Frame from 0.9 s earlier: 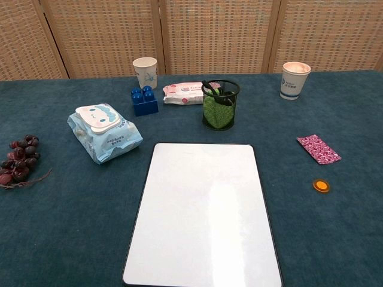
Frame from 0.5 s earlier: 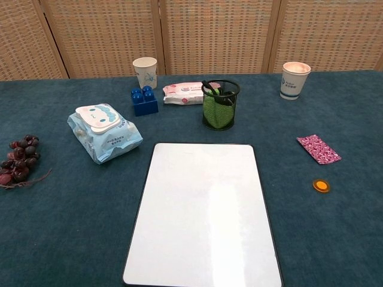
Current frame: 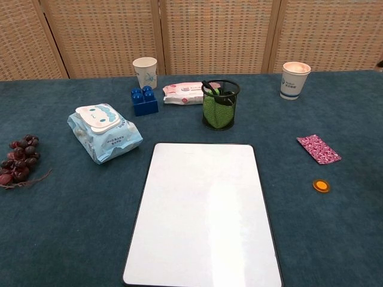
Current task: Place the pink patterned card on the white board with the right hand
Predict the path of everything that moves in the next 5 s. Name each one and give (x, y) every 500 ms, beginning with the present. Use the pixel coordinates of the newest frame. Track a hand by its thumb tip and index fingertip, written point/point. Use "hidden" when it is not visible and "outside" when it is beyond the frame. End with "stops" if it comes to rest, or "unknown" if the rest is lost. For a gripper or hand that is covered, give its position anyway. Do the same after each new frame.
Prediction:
pink patterned card: (319, 149) (319, 149) (319, 149) (319, 149) (321, 152) (308, 149) (276, 150) (231, 172) (220, 168) (216, 166) (216, 166)
five-fingered robot hand: outside (351, 150)/(308, 104) (332, 158)/(296, 121) (332, 163)/(299, 128) (336, 165)/(311, 138) (327, 160)/(304, 134) (298, 162)/(272, 131) (256, 186)/(233, 150) (272, 177)/(241, 126) (300, 179)/(275, 140) (321, 193)/(303, 167)

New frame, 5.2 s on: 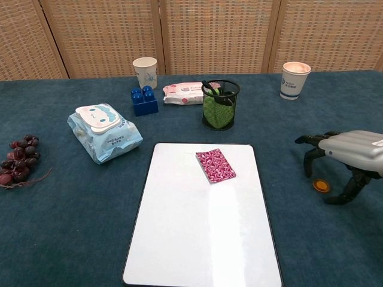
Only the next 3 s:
round orange magnet: (321, 186) (321, 186) (321, 186) (316, 185) (282, 171) (234, 157) (213, 161)
five-fingered robot hand: (326, 200)/(309, 176) (326, 196)/(313, 176) (325, 194)/(316, 179) (320, 193)/(313, 178) (286, 180)/(280, 165) (239, 165)/(233, 151) (218, 169)/(212, 155)

